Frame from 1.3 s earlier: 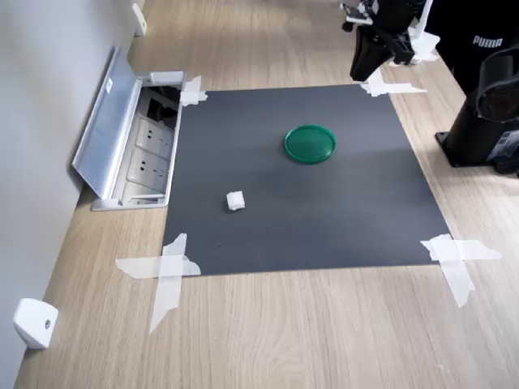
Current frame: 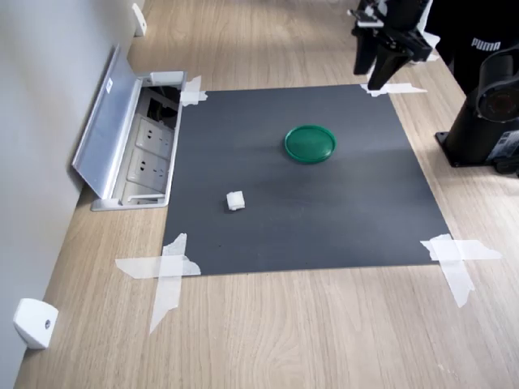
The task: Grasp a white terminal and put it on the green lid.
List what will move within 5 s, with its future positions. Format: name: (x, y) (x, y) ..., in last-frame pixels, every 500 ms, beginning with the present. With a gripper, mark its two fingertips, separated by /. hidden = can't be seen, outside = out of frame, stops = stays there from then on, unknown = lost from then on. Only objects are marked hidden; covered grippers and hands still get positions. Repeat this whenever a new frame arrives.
white terminal block: (235, 201) (235, 201) (235, 201) (235, 201) (235, 201) (235, 201) (235, 201) hidden hidden hidden (239, 127)
black robot gripper: (358, 74)/(374, 89) (309, 84)/(323, 102) (259, 95)/(272, 116) (219, 114)/(232, 138) (227, 150)/(236, 170) (231, 180)/(238, 197) (231, 189)/(236, 207) (233, 196)/(238, 213) (233, 198)/(238, 215) (233, 199)/(237, 210) (231, 153)/(246, 161)

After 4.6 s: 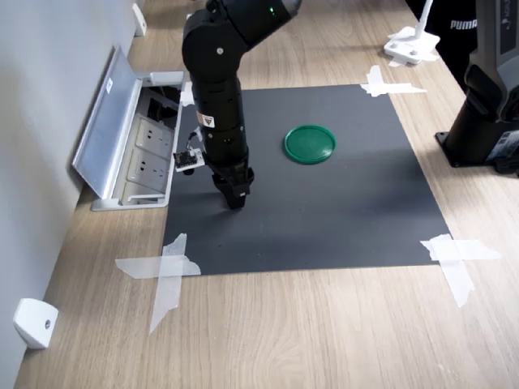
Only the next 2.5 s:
white terminal block: hidden (239, 127) (294, 116) (310, 124) (311, 130) (311, 135)
black robot gripper: (234, 199)/(237, 208) (230, 141)/(248, 150) (283, 121)/(304, 125) (299, 128)/(319, 133) (294, 108)/(314, 118) (286, 79)/(307, 96)

